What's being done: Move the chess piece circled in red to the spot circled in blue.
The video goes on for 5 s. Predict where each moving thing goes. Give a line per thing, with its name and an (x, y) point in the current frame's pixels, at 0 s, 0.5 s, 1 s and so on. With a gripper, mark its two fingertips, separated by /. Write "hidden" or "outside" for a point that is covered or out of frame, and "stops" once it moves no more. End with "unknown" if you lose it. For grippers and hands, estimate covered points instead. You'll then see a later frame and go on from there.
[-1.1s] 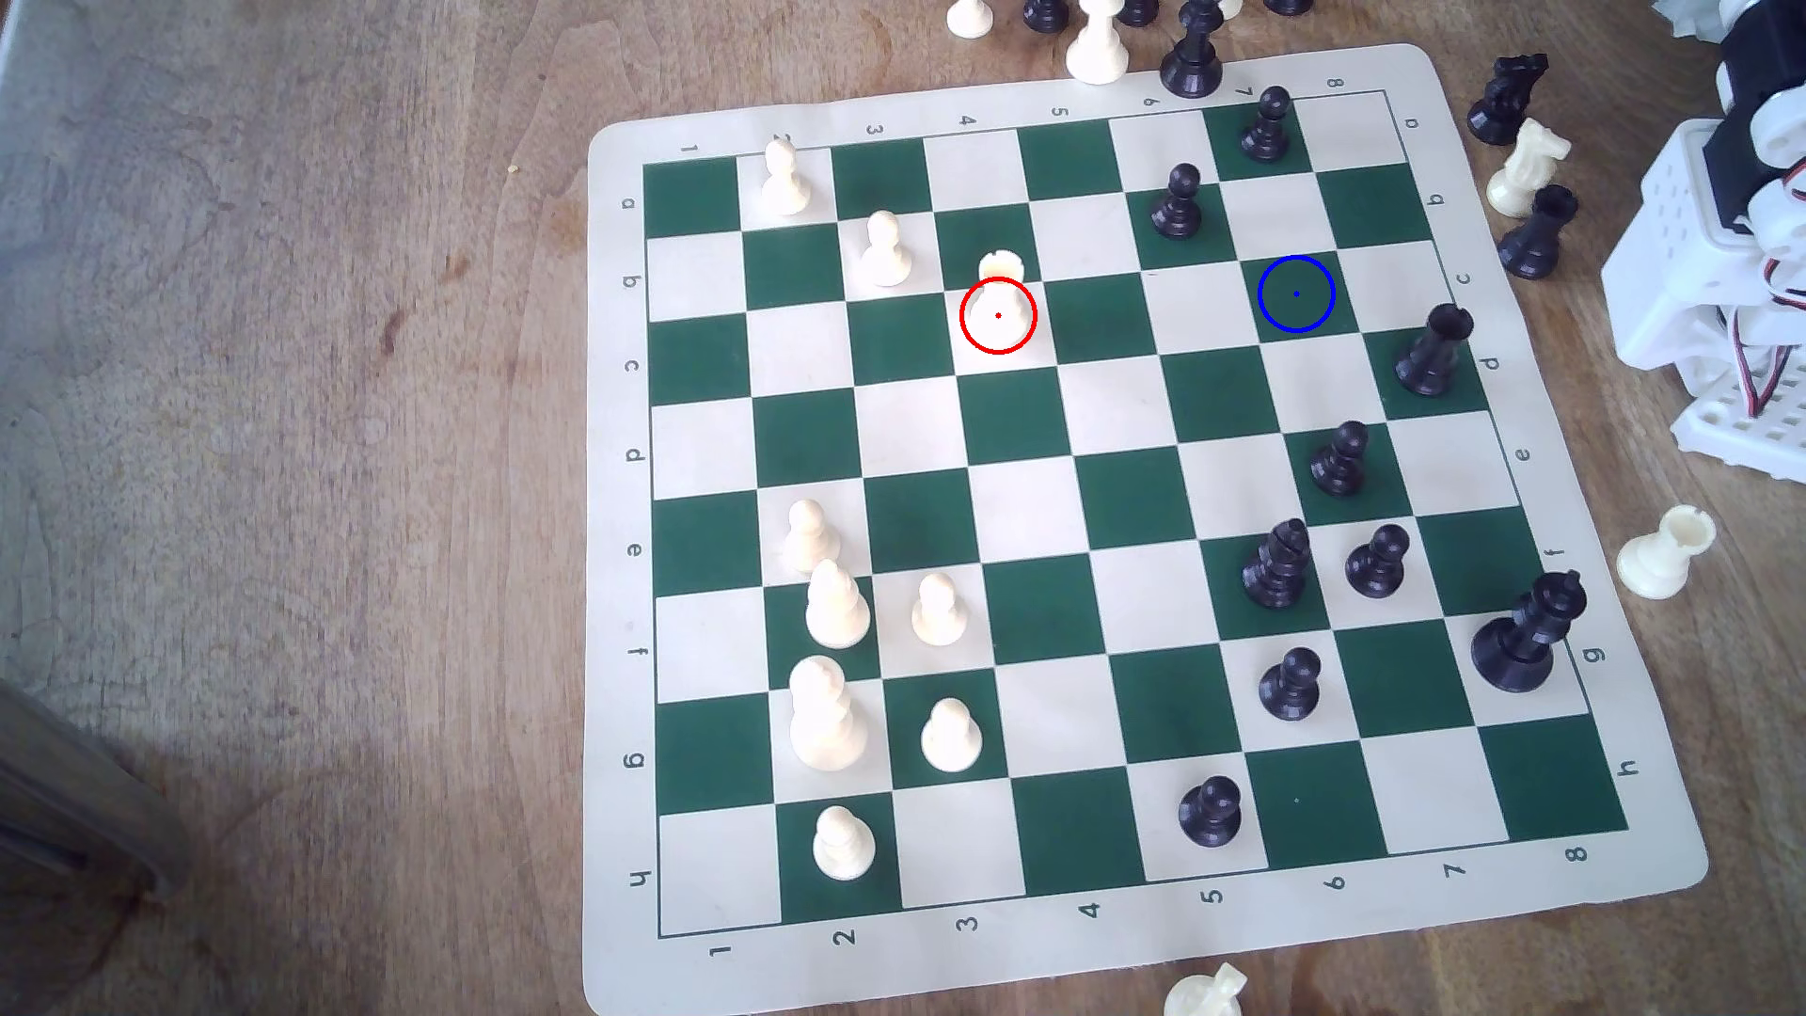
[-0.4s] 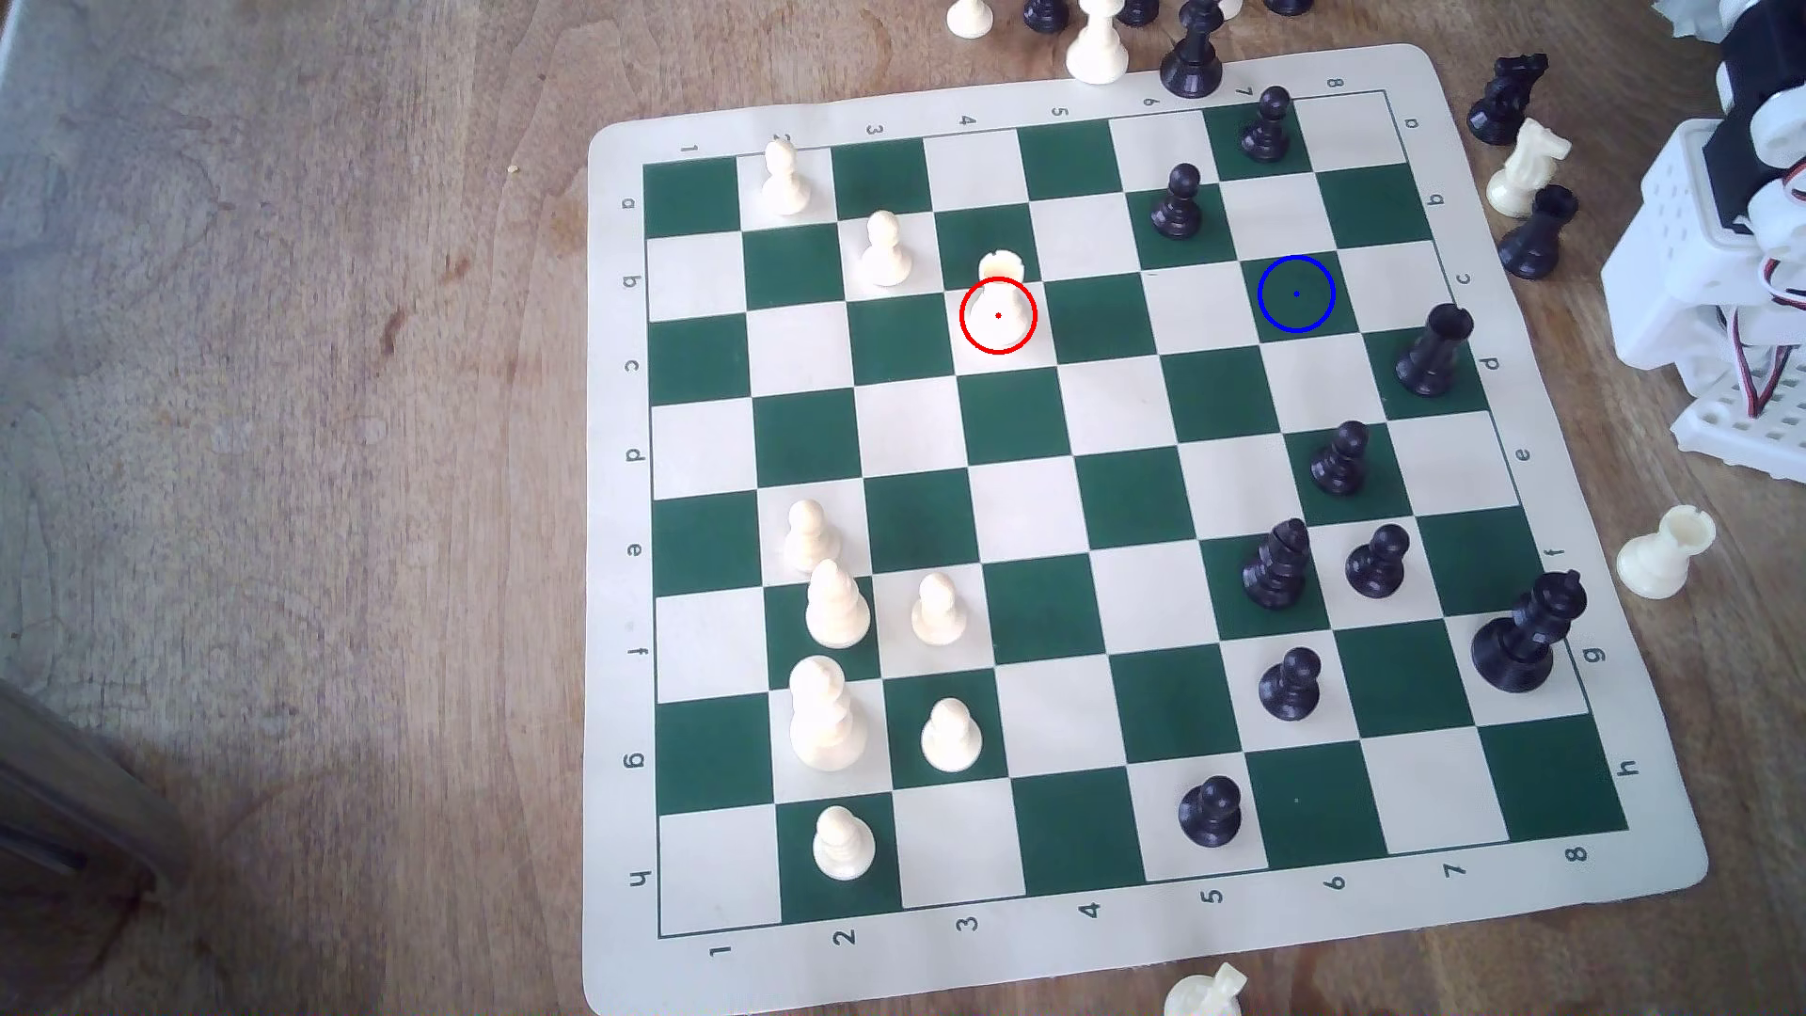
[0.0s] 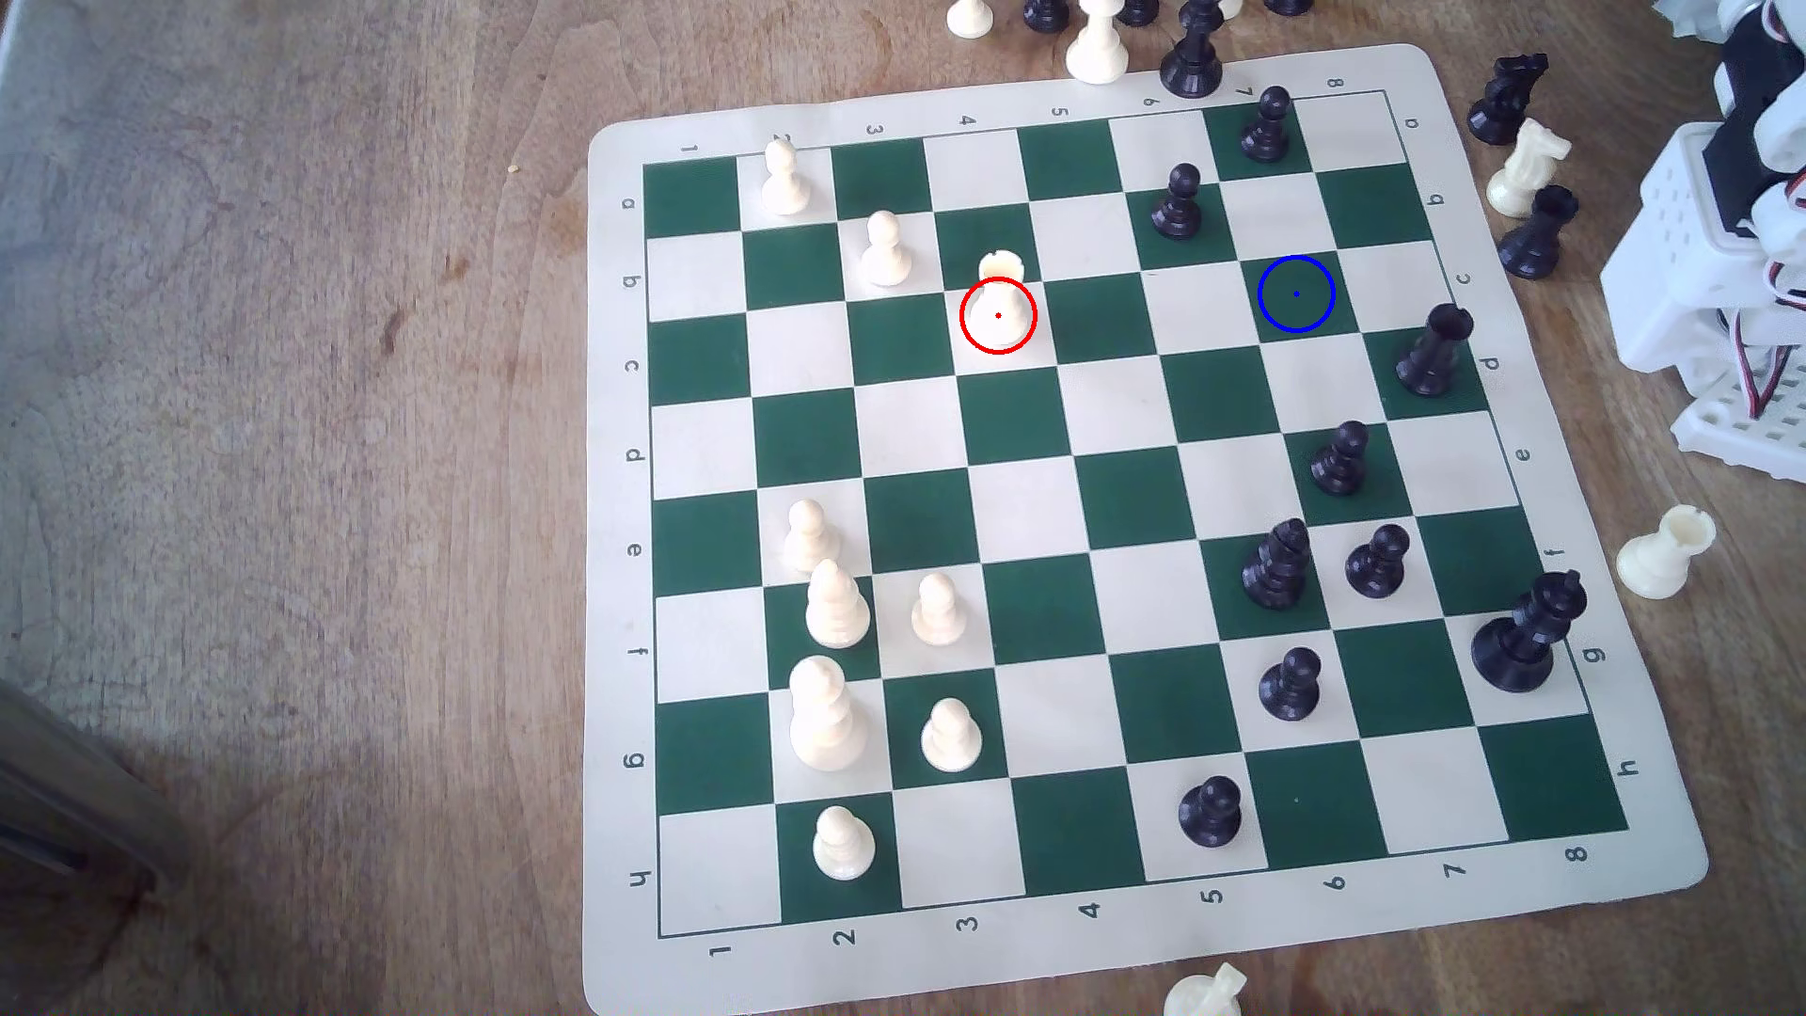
white rook: (999, 299) (999, 299) (999, 299) (999, 299) (999, 299) (999, 299) (1001, 300) (1047, 286) (1226, 221) (1298, 261) (1296, 267)
gripper: outside outside (1060, 134)/(1068, 97) (1008, 271)/(1012, 225) (977, 262)/(983, 216) (976, 304)/(981, 263) (981, 309)/(983, 289) (1002, 295)/(1004, 281) (1219, 235)/(1220, 220) (1270, 272)/(1271, 257) (1274, 279)/(1275, 264)

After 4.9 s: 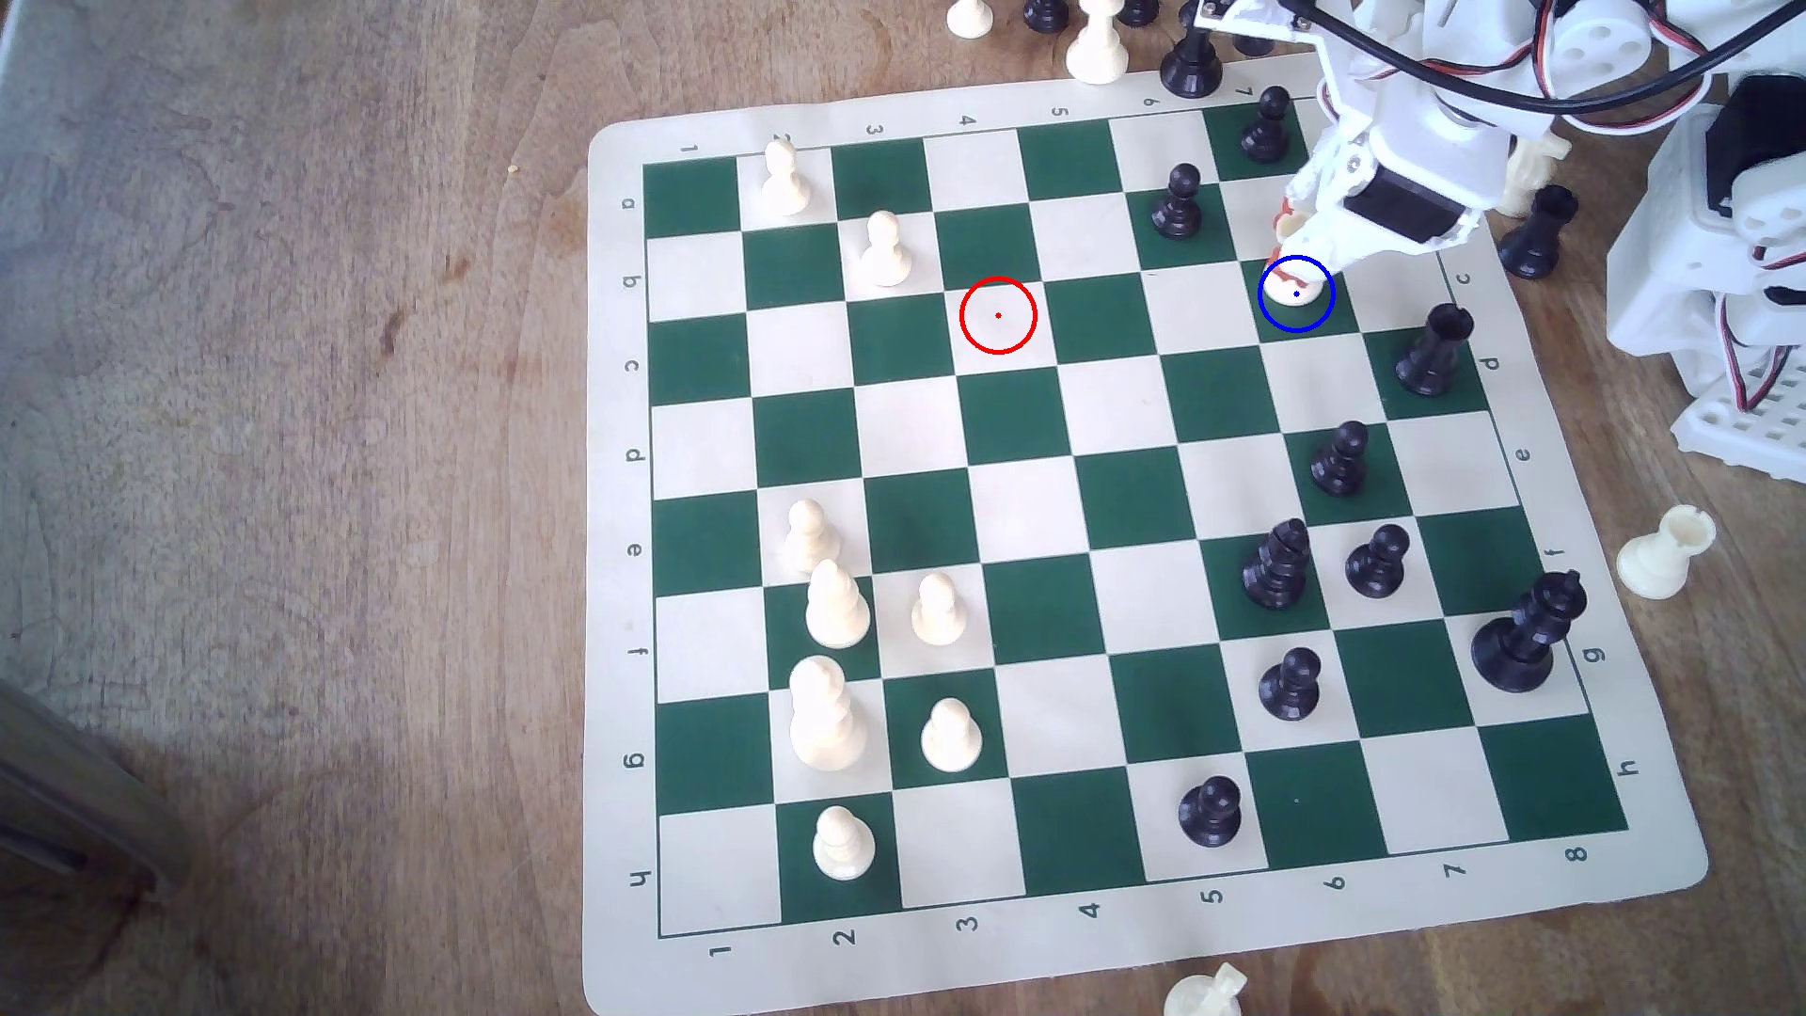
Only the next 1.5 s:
gripper: (1269, 277)/(1271, 262) (1280, 290)/(1281, 275) (1288, 301)/(1290, 249) (1188, 154)/(1194, 97)

